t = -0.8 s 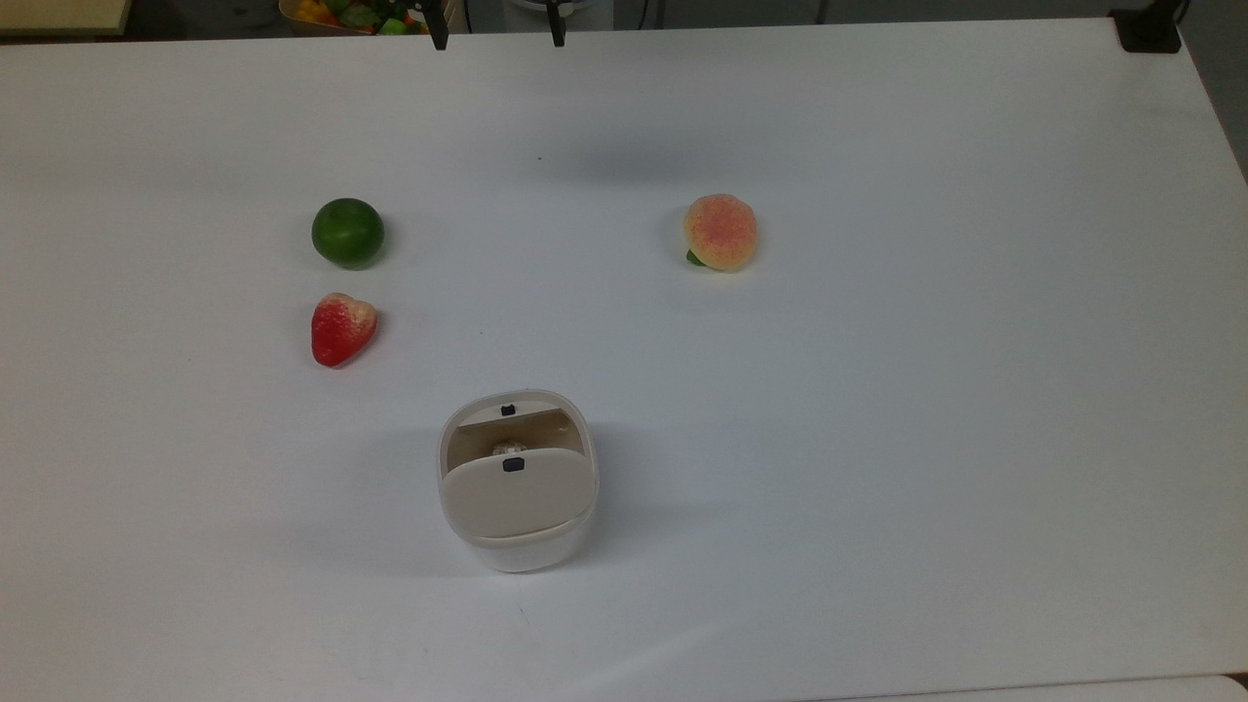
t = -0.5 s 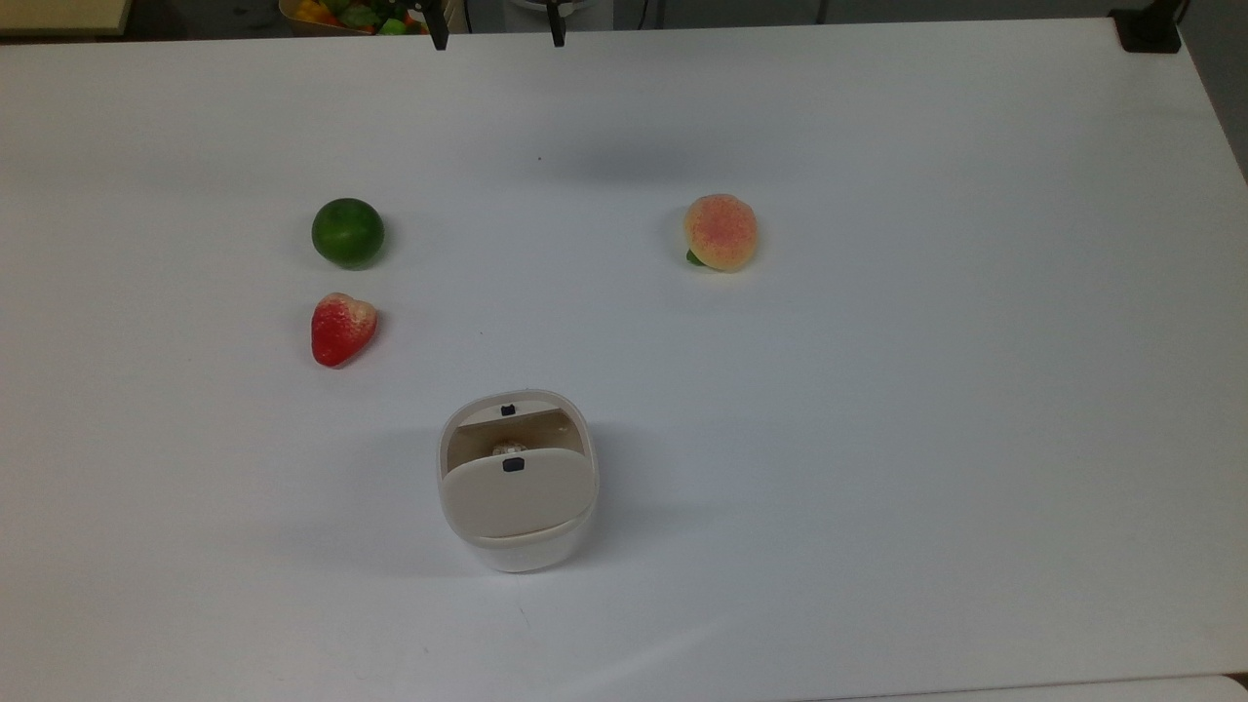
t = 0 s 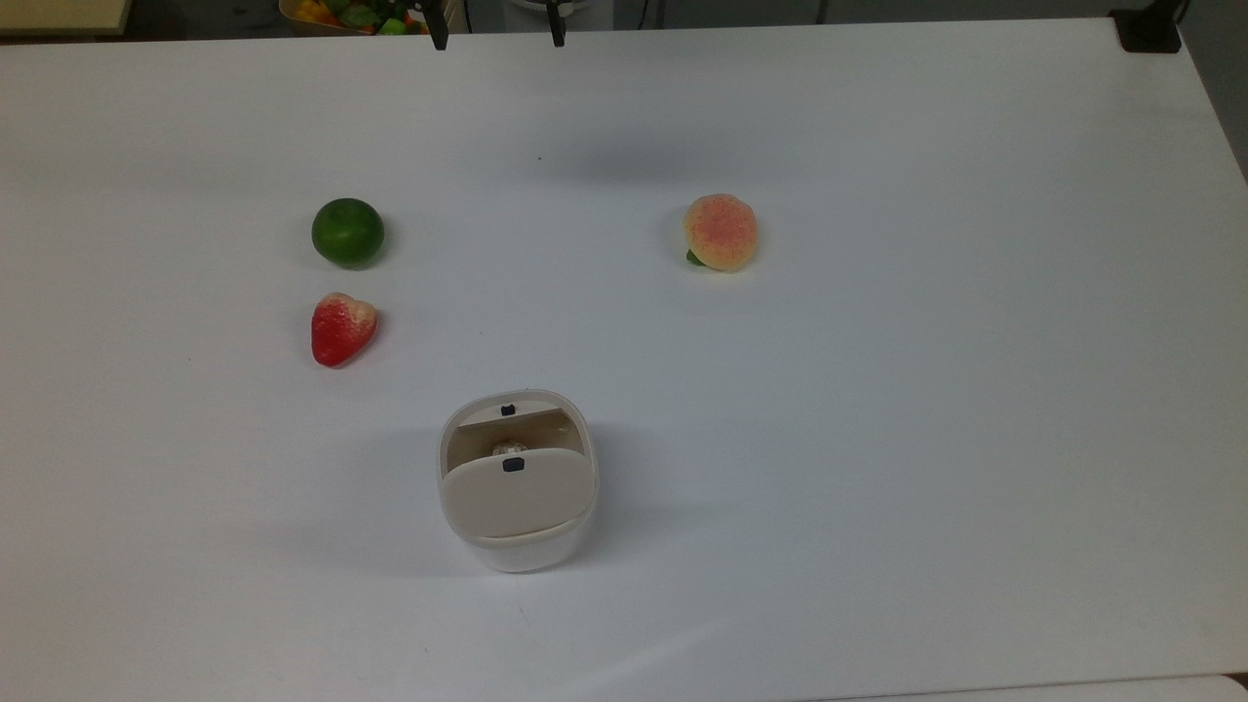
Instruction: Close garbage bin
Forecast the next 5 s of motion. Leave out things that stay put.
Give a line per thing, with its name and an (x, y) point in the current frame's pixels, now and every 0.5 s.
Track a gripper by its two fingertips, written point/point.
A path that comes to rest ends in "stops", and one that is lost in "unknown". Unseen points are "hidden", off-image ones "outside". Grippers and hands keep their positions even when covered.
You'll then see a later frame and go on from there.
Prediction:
white bin lid: (519, 493) (519, 493) (519, 493) (519, 493) (519, 493) (519, 493) (519, 493) (519, 493) (519, 493) (517, 488) (515, 468)
gripper: (449, 47)/(555, 43) (449, 47)/(555, 43) (489, 60)/(523, 57) (527, 59)/(528, 59) (516, 112)/(517, 111) (479, 227)/(481, 227) (464, 336)/(465, 336) (497, 419)/(498, 419) (508, 482)/(509, 483) (494, 491)/(495, 491) (532, 451)/(533, 451)

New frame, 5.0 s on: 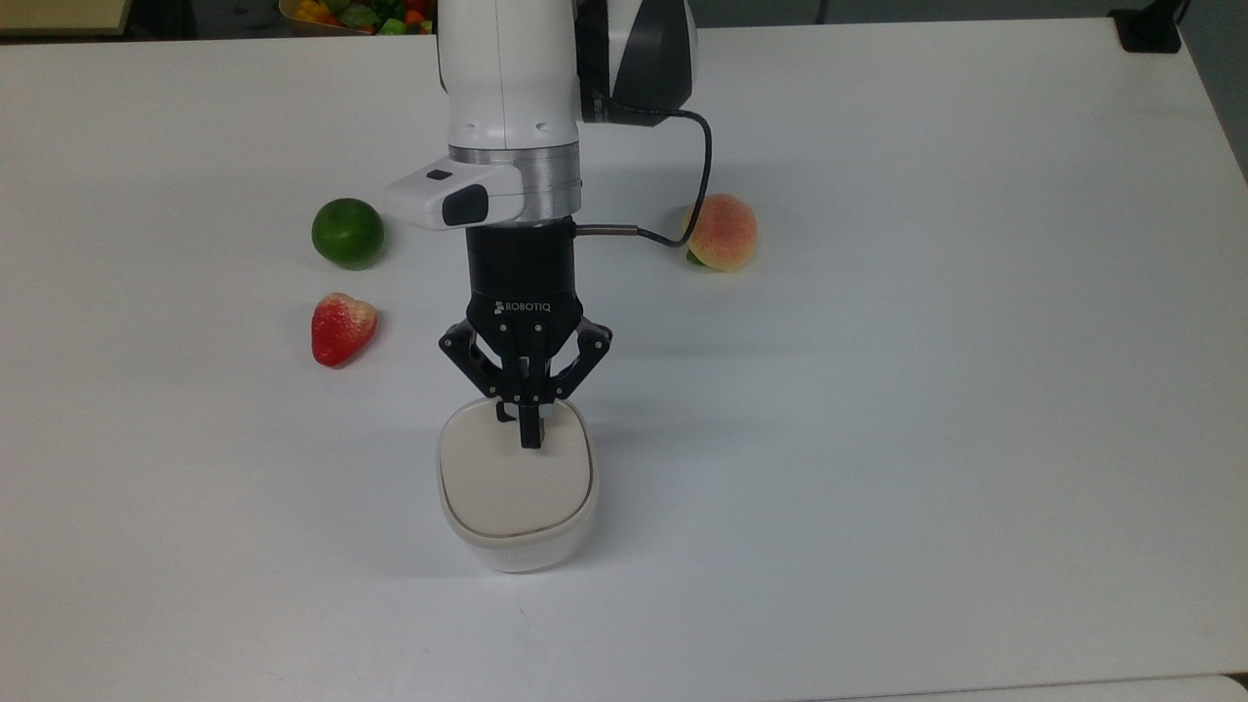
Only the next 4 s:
gripper: (533, 448)/(534, 448) (518, 418)/(520, 418) (509, 418)/(510, 418) (509, 417)/(510, 417) (492, 387)/(493, 387) (468, 250)/(531, 254) (441, 91)/(547, 98) outside (445, 22)/(555, 12)

